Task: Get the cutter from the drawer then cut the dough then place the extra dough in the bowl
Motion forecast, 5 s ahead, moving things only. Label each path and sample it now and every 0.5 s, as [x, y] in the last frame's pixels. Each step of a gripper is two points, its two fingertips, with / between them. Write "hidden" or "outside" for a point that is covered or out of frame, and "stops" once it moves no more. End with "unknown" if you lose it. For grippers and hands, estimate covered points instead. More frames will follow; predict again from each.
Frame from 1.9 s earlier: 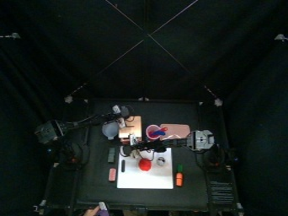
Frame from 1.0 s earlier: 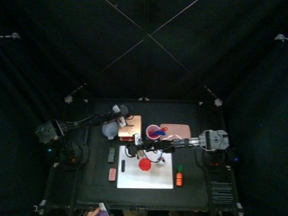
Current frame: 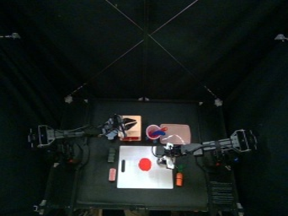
round metal cutter: [161, 161] [161, 161] [161, 161] hidden hidden hidden hidden [145, 164] stops
left gripper: [137, 121]/[137, 123] [137, 127]/[137, 129] [136, 133]/[136, 135] [136, 134]/[136, 136] [135, 134]/[135, 137] [134, 135]/[134, 137] [133, 135]/[133, 138] [132, 135]/[132, 139] [132, 135]/[131, 139] stops
right gripper: [158, 157]/[158, 164] [159, 158]/[159, 163] [160, 158]/[160, 161] [156, 159]/[156, 161] [151, 159]/[151, 162] [148, 160]/[149, 163] [147, 161]/[147, 164] [145, 162]/[146, 165] stops

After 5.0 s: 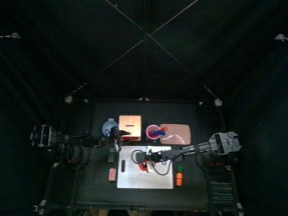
left gripper: [131, 133]/[130, 141] [138, 150]/[137, 158] [142, 158]/[140, 166] [143, 160]/[142, 167] [143, 160]/[142, 167] [143, 161]/[142, 166] stops
right gripper: [144, 160]/[145, 167] [149, 160]/[150, 167] [149, 158]/[151, 166] [148, 158]/[149, 166] [147, 160]/[148, 167] stops

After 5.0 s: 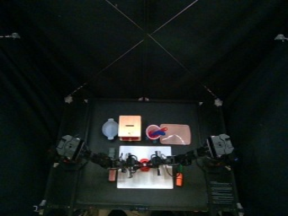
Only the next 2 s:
left gripper: [143, 164]/[143, 166] [143, 164]/[142, 167] [147, 158]/[144, 165] [143, 154]/[143, 159] [139, 161]/[137, 164]

